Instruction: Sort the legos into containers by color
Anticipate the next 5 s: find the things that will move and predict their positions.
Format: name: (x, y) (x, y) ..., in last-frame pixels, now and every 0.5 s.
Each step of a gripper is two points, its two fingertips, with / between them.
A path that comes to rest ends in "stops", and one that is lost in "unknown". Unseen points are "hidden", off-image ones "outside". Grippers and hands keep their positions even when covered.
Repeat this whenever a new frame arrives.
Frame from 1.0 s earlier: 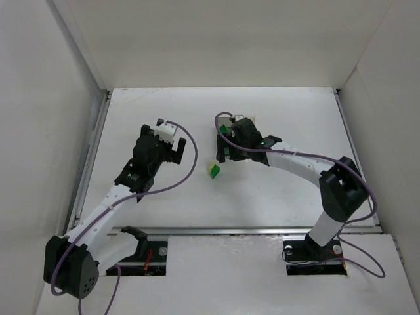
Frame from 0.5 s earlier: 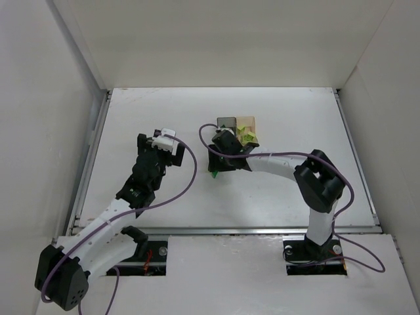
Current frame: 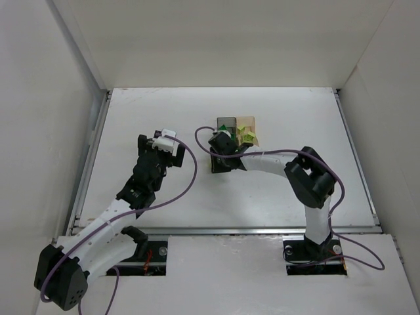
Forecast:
dark green lego brick: hidden hidden hidden hidden hidden (207, 142) (216, 138) (228, 137) stops
lime lego brick: (211, 167) (210, 166) (204, 156) (200, 151) (201, 148) (200, 141) (199, 137) (196, 136) hidden (248, 138) (250, 138)
robot's left gripper: (152, 139)/(178, 145) (162, 141)/(184, 150) (197, 140)/(210, 164) (196, 134)/(204, 154) (198, 142)/(203, 157) (200, 143)/(203, 150) (197, 133)/(201, 140) (196, 136)/(201, 142) (243, 122)/(246, 127) (241, 121)/(253, 135) (183, 81)/(208, 88)
robot's right gripper: (213, 170)/(218, 170) (213, 171)/(217, 170) (204, 155)/(207, 152) (204, 158)/(206, 155) (204, 157)/(206, 154) (206, 151)/(208, 148) (233, 135)/(235, 134) (224, 132)/(242, 128) (268, 121)/(291, 124) (279, 130)/(303, 133) (297, 110)/(320, 119)

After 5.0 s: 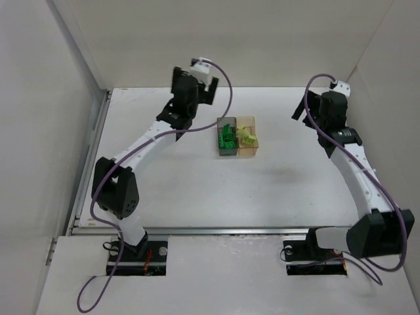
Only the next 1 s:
robot's left gripper: (183, 81)/(208, 88) (93, 135)/(115, 127) (99, 129)/(122, 122)
robot's right gripper: (297, 110)/(320, 118) (304, 98)/(324, 109) (312, 89)/(333, 101)

